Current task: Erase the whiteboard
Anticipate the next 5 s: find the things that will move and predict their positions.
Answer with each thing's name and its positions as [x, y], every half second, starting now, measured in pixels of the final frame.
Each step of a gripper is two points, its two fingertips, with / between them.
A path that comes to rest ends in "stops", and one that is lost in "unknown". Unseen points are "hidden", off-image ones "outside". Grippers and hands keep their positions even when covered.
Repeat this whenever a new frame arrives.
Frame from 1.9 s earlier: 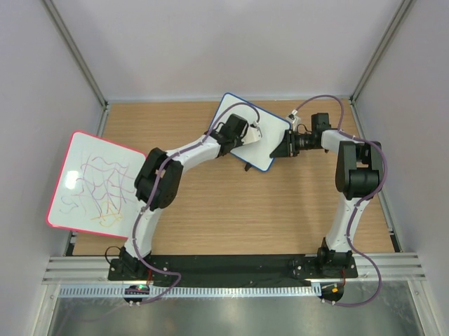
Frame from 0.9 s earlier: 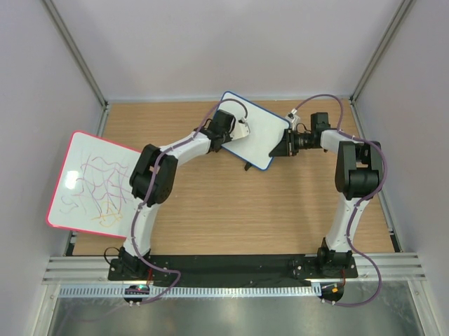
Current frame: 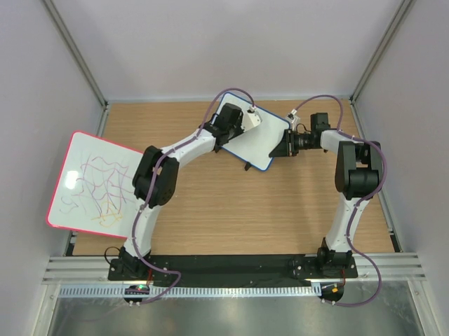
robot's left gripper: [229, 129]/[229, 130] [223, 122]/[223, 123] [226, 126]/[227, 127] [267, 141]/[267, 142] [263, 139]/[264, 140] [248, 133]/[248, 134] [253, 147]/[254, 148] [234, 135]/[234, 136] [225, 134]/[225, 135] [225, 136]/[226, 137] [228, 138]/[228, 139]
robot's right gripper: [269, 156]/[270, 155] [269, 155]/[270, 155] [270, 156]/[270, 156] [271, 156]/[272, 156] [271, 156]/[272, 156] [271, 156]/[271, 156] [271, 156]/[272, 156] [270, 155]/[271, 155] [270, 156]/[272, 155] [267, 150]/[275, 148] [277, 134]/[282, 135]

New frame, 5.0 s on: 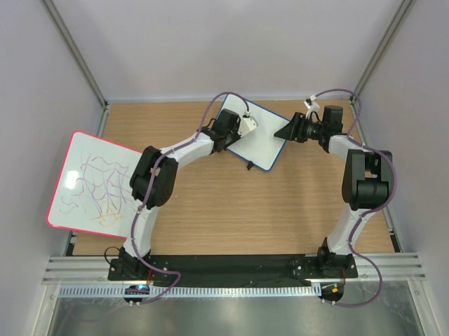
robot's left gripper: [227, 138]/[228, 139] [230, 140]/[231, 141] [276, 144]/[277, 145] [267, 150]/[267, 151] [248, 145]/[249, 146] [261, 155]/[261, 156] [213, 154]/[214, 155] [179, 159]/[186, 165] [199, 147]/[209, 155] [219, 148]/[222, 151] [220, 149]/[220, 149]

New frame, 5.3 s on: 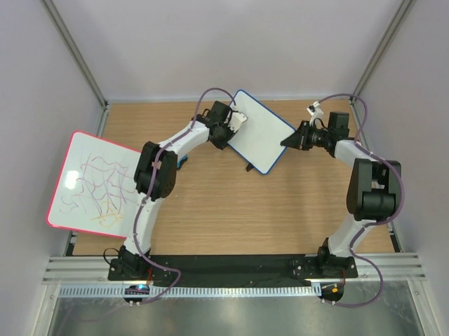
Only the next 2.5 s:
blue-framed whiteboard: [256, 132] [270, 133] [271, 136] [274, 136] stops
robot's left gripper: [225, 147]/[226, 147] [240, 146]/[240, 146] [240, 151]/[247, 160] [206, 141]/[219, 154] [197, 155]/[209, 168] [190, 161]/[203, 176]
robot's right gripper: [283, 144]/[283, 144] [294, 150]/[295, 150] [295, 154]/[296, 154] [297, 157]/[301, 159] [296, 159]/[306, 164] [304, 158]/[323, 166]

